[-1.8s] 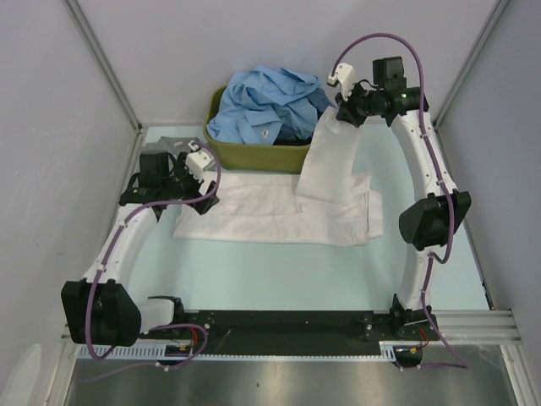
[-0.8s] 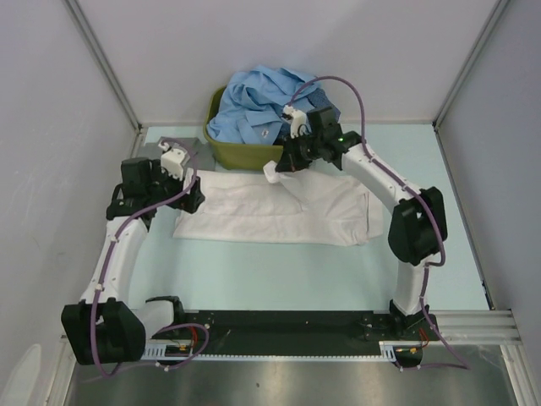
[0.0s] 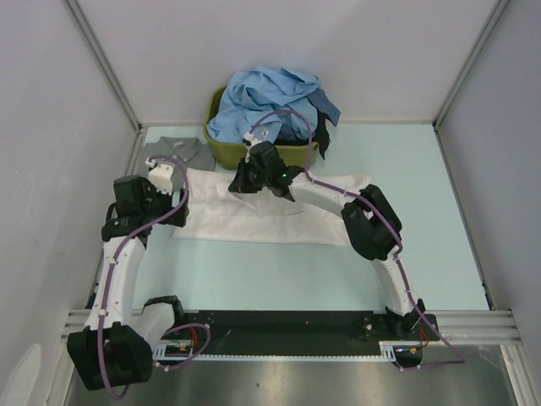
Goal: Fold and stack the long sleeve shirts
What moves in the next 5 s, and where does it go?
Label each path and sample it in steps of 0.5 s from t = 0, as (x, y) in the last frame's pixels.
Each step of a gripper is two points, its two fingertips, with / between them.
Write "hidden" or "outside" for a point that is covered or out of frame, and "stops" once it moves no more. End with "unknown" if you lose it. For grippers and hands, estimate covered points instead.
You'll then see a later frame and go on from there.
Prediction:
robot's left gripper: (159, 204)/(187, 210) (148, 209)/(176, 212) (144, 212)/(173, 214) (145, 214)/(173, 216) (172, 218)/(192, 218) (176, 204)/(189, 202) (181, 209)/(194, 207) (183, 213)/(193, 211) (190, 213)/(190, 213) (190, 214)/(190, 214) (183, 213)/(197, 212)
robot's right gripper: (230, 189)/(230, 189) (216, 181)/(216, 181) (208, 179)/(208, 179) (201, 187)/(204, 188) (267, 181)/(281, 176) (339, 209)/(349, 201) (345, 217)/(356, 211) (346, 224)/(356, 220) (354, 219)/(354, 219) (358, 222)/(358, 222) (371, 225)/(379, 222)

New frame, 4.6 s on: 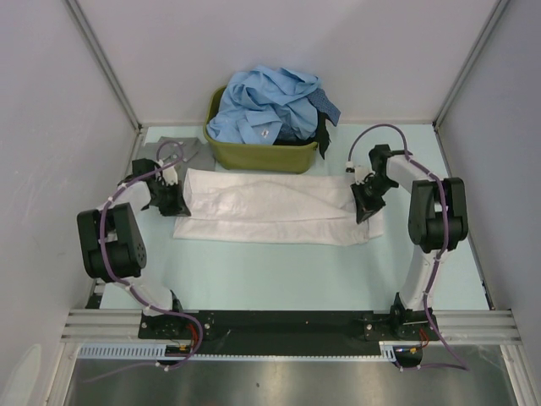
white long sleeve shirt: (279, 208) (279, 208) (279, 208) (280, 208) (282, 209) (301, 207) (318, 203) (318, 203) (331, 206) (345, 210) (347, 211)
robot's left gripper: (190, 214)/(190, 214) (182, 213)/(197, 212) (182, 222)/(198, 222) (180, 232)/(187, 233) (176, 231)/(191, 234) (180, 226)/(194, 232) (208, 215)/(220, 227) (220, 211)/(231, 219) (236, 225)/(236, 225) (262, 262)/(263, 265) (256, 247)/(261, 255)
robot's right gripper: (359, 222)/(359, 222) (371, 229)/(378, 226) (359, 240)/(363, 237) (374, 238)/(374, 238) (375, 240)/(375, 240) (406, 232)/(406, 232) (414, 181)/(423, 179) (391, 204)/(400, 206) (398, 186)/(398, 186) (412, 168)/(415, 168) (399, 161)/(403, 163)

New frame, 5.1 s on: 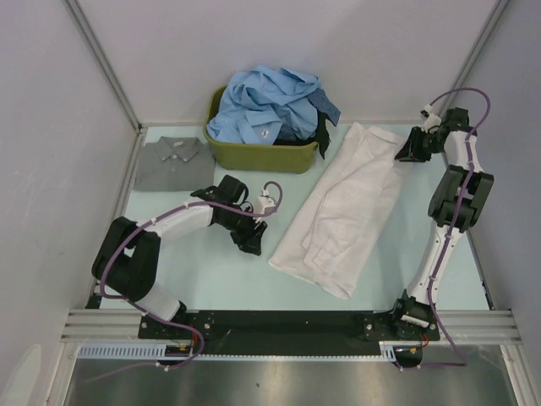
white long sleeve shirt: (347, 211) (347, 211) (347, 211) (351, 205) (358, 195) (359, 195) (359, 195) (359, 195) (359, 195) (359, 196) (358, 201)
robot's left gripper: (256, 245)/(261, 253) (261, 235)/(267, 245) (274, 233)/(280, 242) (278, 236)/(284, 244) (300, 247)/(304, 251) (298, 214)/(303, 236) (298, 210)/(295, 238) (308, 235)/(297, 262) (310, 247)/(302, 262) (310, 249)/(310, 249) (307, 252)/(307, 252)
robot's right gripper: (395, 158)/(399, 160) (379, 156)/(384, 159) (398, 157)/(408, 165) (393, 178)/(393, 178) (394, 158)/(399, 162) (414, 154)/(434, 158) (364, 222)/(371, 204) (364, 284)/(360, 263) (369, 280)/(368, 269) (367, 267)/(367, 267) (368, 270)/(368, 270)

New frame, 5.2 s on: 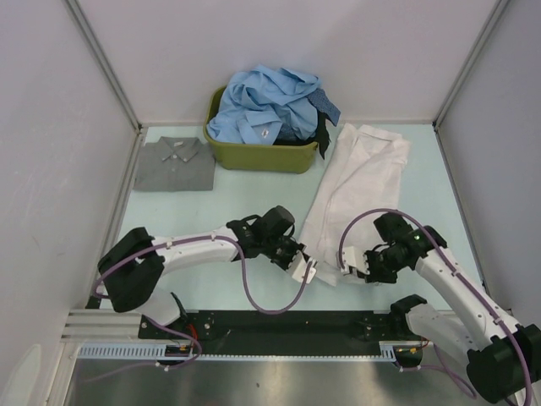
white long sleeve shirt: (358, 206) (358, 206) (358, 200) (359, 188) (360, 185) (360, 185) (360, 185) (360, 185) (360, 185) (360, 185) (350, 197)
robot's left gripper: (304, 260)/(304, 260) (304, 266)/(304, 266) (330, 215)/(330, 215) (342, 171)/(342, 171) (341, 155)/(342, 172) (316, 140)/(324, 164) (294, 181)/(304, 200) (294, 187)/(304, 201) (309, 203)/(319, 208) (313, 223)/(313, 223) (304, 237)/(304, 237)
robot's right gripper: (369, 280)/(369, 280) (370, 287)/(370, 287) (374, 242)/(374, 242) (384, 191)/(384, 191) (385, 190)/(385, 187) (386, 176)/(393, 167) (342, 213)/(344, 209) (356, 174)/(364, 168) (395, 186)/(409, 192) (398, 204)/(411, 216) (394, 217)/(404, 227)

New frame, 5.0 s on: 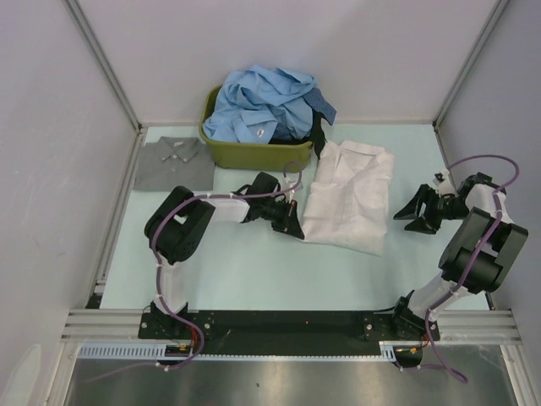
robot's left gripper: (304, 237)/(304, 237) (295, 229)/(303, 232) (297, 214)/(304, 217) (303, 202)/(310, 205) (298, 206)/(305, 211) (292, 209)/(299, 214) (292, 207)/(298, 212) (326, 209)/(333, 215) (319, 225)/(327, 222) (334, 203)/(341, 205) (324, 204)/(333, 204)
robot's right gripper: (394, 217)/(404, 227) (380, 219)/(385, 222) (384, 220)/(384, 220) (387, 214)/(391, 218) (391, 171)/(399, 176) (389, 165)/(390, 166) (389, 154)/(397, 160) (364, 189)/(370, 197) (361, 218)/(364, 228) (365, 195)/(368, 199) (358, 196)/(359, 199)

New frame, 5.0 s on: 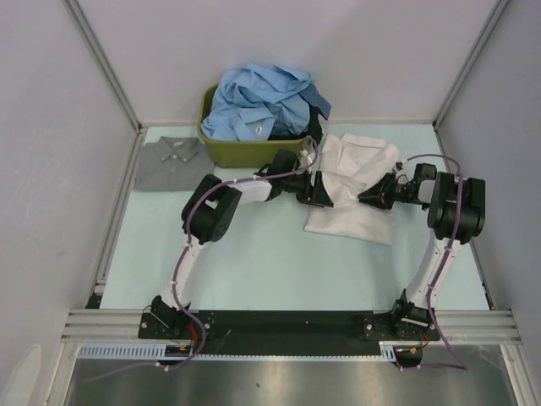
white long sleeve shirt: (355, 189) (355, 189) (355, 189) (353, 195) (346, 216) (345, 217) (342, 213) (342, 213) (342, 213) (335, 214) (307, 223)
robot's left gripper: (324, 204)/(333, 204) (321, 203)/(326, 224) (331, 219)/(328, 235) (327, 233)/(327, 233) (316, 258)/(316, 258) (331, 212)/(331, 212) (322, 175)/(329, 190) (290, 190)/(304, 194) (301, 204)/(314, 207) (305, 218)/(305, 218) (267, 224)/(267, 224)
robot's right gripper: (358, 196)/(359, 199) (353, 176)/(355, 177) (351, 187)/(354, 188) (349, 183)/(356, 186) (365, 175)/(372, 175) (361, 180)/(364, 180) (374, 171)/(384, 173) (364, 200)/(378, 208) (364, 201)/(383, 205) (357, 201)/(363, 203) (313, 213)/(319, 214)

